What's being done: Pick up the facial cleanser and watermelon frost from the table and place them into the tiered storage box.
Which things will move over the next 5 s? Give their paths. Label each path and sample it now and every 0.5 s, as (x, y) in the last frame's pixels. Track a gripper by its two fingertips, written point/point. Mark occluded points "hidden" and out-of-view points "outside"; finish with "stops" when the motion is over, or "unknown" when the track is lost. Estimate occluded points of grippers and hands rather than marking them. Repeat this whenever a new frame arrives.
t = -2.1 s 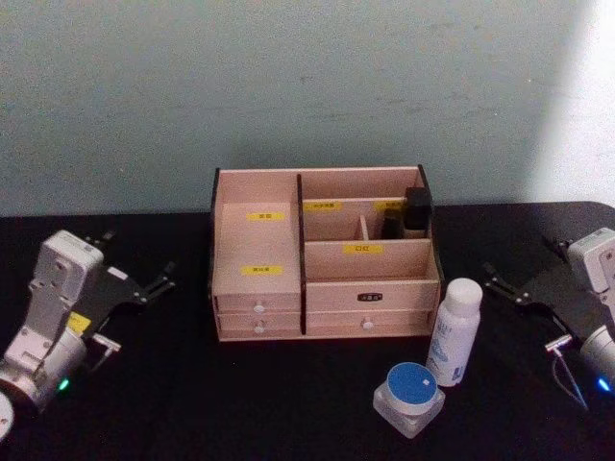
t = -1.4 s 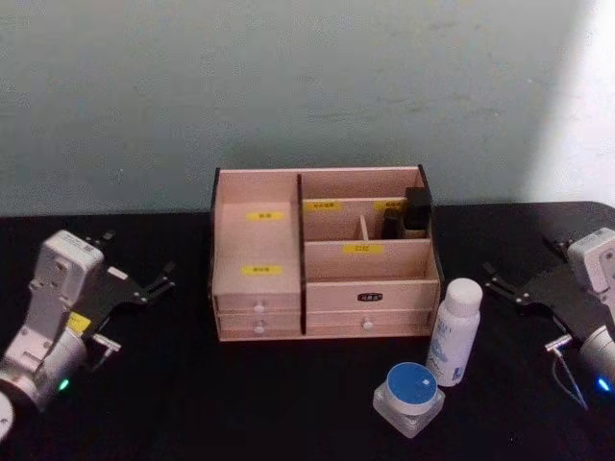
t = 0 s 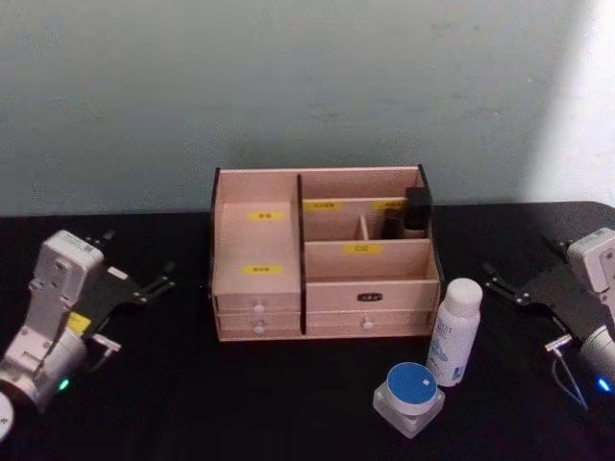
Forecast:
white facial cleanser bottle: (455, 333) (455, 333) (455, 333) (455, 333) (455, 333) (455, 333) (455, 333) (455, 333) (455, 333) (456, 333) (464, 314)
robot's right gripper: (490, 264)/(546, 234) (486, 272)/(541, 240) (507, 308)/(559, 272) (509, 351)/(555, 310) (484, 368)/(524, 327) (455, 352)/(494, 315) (440, 337)/(480, 300) (433, 331)/(473, 294) (435, 329)/(471, 295) (440, 322)/(465, 300) (452, 312)/(476, 289)

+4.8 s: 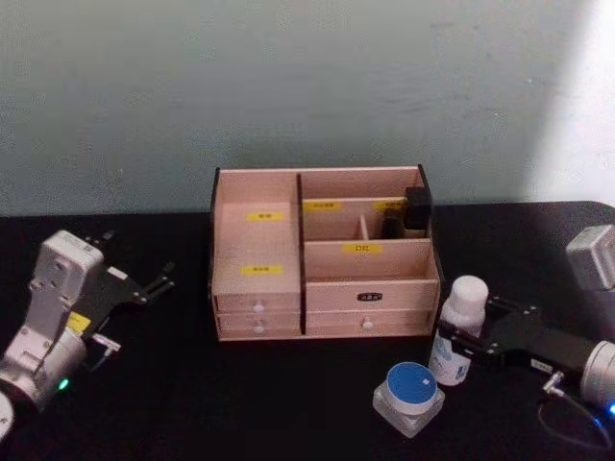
white facial cleanser bottle: (458, 331) (473, 289) (431, 235) (397, 198) (373, 188) (349, 177) (351, 185) (351, 194) (348, 205) (347, 210) (346, 211)
robot's right gripper: (445, 321)/(469, 299) (459, 279)/(484, 255) (426, 225)/(452, 202) (364, 184)/(390, 162) (339, 168)/(365, 150) (335, 165)/(361, 148) (338, 171)/(364, 155) (336, 179)/(362, 162) (333, 191)/(358, 174) (332, 198)/(357, 181) (328, 201)/(362, 178)

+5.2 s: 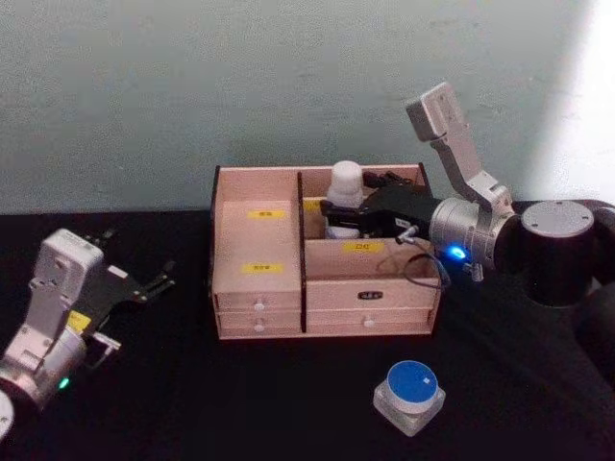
robot's right gripper: (325, 203)/(366, 176) (328, 204)/(369, 176) (363, 219)/(405, 188) (393, 288)/(430, 248) (402, 352)/(433, 306) (403, 379)/(431, 331) (398, 386)/(427, 339) (393, 383)/(421, 335) (391, 388)/(419, 340) (391, 389)/(419, 342) (390, 394)/(418, 347)

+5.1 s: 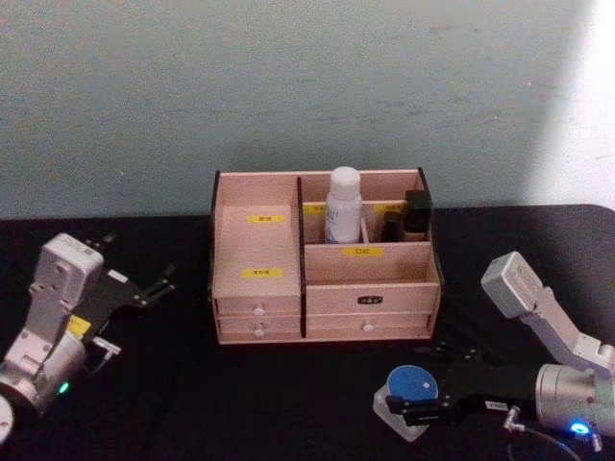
clear jar with blue lid: (409, 400) (409, 400) (409, 397) (409, 393) (400, 368) (372, 317) (330, 265) (291, 228) (265, 225) (259, 237) (259, 240)
robot's right gripper: (390, 395)/(418, 348) (391, 402)/(419, 354) (391, 400)/(417, 355) (393, 394)/(414, 359) (389, 369)/(409, 333) (359, 317)/(379, 280) (312, 258)/(335, 224) (274, 218)/(300, 190) (242, 215)/(269, 188) (240, 230)/(266, 204) (240, 232)/(268, 204)

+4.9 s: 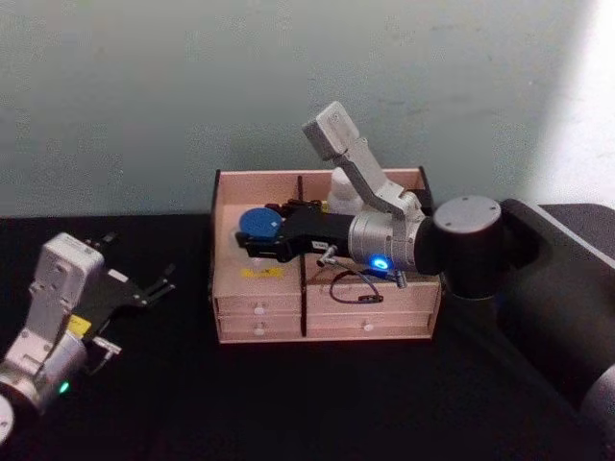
robot's right gripper: (241, 231)/(267, 205) (237, 236)/(273, 201) (239, 222)/(276, 186) (278, 189)/(319, 155) (388, 164)/(439, 141) (448, 179)/(504, 165) (471, 198)/(529, 190) (457, 228)/(513, 216) stops

